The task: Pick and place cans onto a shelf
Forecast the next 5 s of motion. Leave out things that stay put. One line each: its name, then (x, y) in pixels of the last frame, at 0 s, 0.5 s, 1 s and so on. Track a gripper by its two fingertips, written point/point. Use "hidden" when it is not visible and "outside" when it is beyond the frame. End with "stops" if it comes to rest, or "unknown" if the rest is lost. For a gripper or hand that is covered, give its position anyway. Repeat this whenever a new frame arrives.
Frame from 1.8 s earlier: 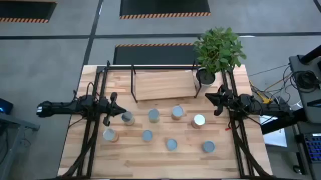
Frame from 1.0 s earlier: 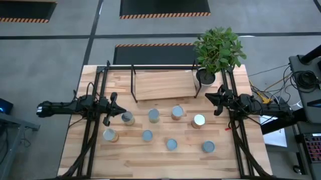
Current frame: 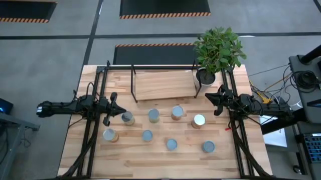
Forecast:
robot's left gripper: (126, 111)/(126, 111) (126, 111)/(126, 111) (126, 111)/(126, 111) (126, 111)/(126, 111) (124, 108)/(124, 108) (109, 93)/(109, 93) (105, 86)/(105, 86) (140, 96)/(140, 96) (146, 123)/(146, 123) (153, 117)/(153, 119) (153, 109)/(156, 120)

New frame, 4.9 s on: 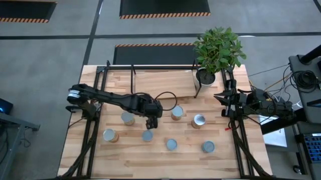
robot's left gripper: (153, 108)/(155, 118) (154, 108)/(156, 119) (154, 108)/(156, 119) (153, 110)/(155, 120) (157, 106)/(155, 117) (158, 86)/(156, 97) (155, 81)/(154, 91) (156, 81)/(155, 91) (156, 80)/(154, 91) (157, 81)/(156, 91) (155, 87)/(155, 88)

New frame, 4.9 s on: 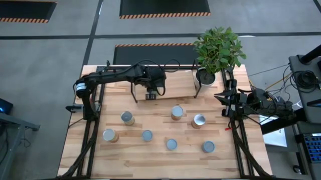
green-labeled can: hidden hidden (152, 84) (151, 83) (150, 81) (149, 80) (149, 79) (148, 79) (146, 76) stops
robot's left gripper: (156, 85)/(156, 87) (152, 87)/(152, 87) (149, 82)/(149, 82) (158, 85)/(158, 85) (152, 79)/(152, 79) (147, 76)/(147, 76) (148, 73)/(148, 73) (148, 79)/(148, 79) (145, 74)/(145, 74) stops

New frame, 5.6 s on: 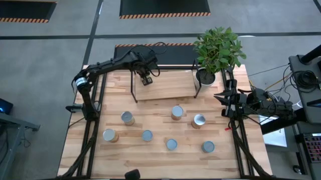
orange-labeled can: (177, 113) (177, 113) (177, 113) (177, 113) (177, 113) (177, 113) (177, 113) (177, 113) (173, 109) (167, 103) (161, 98)
robot's left gripper: (147, 73)/(147, 73) (170, 90)/(170, 90) (162, 108)/(162, 108) (148, 100)/(148, 100) (146, 99)/(146, 99) (145, 99)/(145, 99) (145, 99)/(145, 99) (145, 99)/(145, 99) (145, 99)/(145, 99) (145, 98)/(145, 98) (138, 92)/(138, 92)
robot's right gripper: (210, 97)/(210, 96) (210, 97)/(210, 96) (201, 100)/(201, 99) (192, 104)/(191, 104) (181, 110)/(181, 110) (179, 113)/(179, 113) (177, 113)/(178, 108) (178, 118)/(179, 105) (177, 119)/(177, 107) (174, 115)/(175, 106) (160, 102)/(162, 91)

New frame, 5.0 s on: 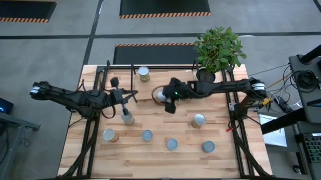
orange-labeled can: (161, 98) (153, 90) (151, 88) (150, 88) (150, 88) (150, 88) (147, 88) (146, 87) (146, 86) stops
robot's right gripper: (160, 102)/(162, 91) (150, 91)/(152, 82) (149, 91)/(151, 81) (150, 87)/(153, 76) (161, 91)/(162, 85) (159, 88)/(159, 88) (154, 89)/(154, 89) (149, 94)/(149, 94) (147, 88)/(147, 88) (148, 86)/(148, 86) (154, 83)/(154, 83)

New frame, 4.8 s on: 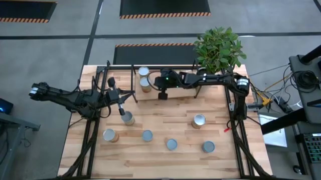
robot's left gripper: (135, 91)/(135, 91) (135, 91)/(135, 91) (135, 91)/(135, 91) (135, 91)/(135, 91) (136, 91)/(136, 91) (141, 95)/(141, 95) (128, 115)/(128, 115) (125, 117)/(128, 119) (121, 112)/(131, 119) (123, 113)/(133, 119) (124, 114)/(132, 120)
robot's right gripper: (154, 84)/(154, 84) (151, 83)/(151, 83) (150, 82)/(150, 82) (153, 88)/(153, 88) (169, 108)/(169, 108) (182, 105)/(182, 105) stops

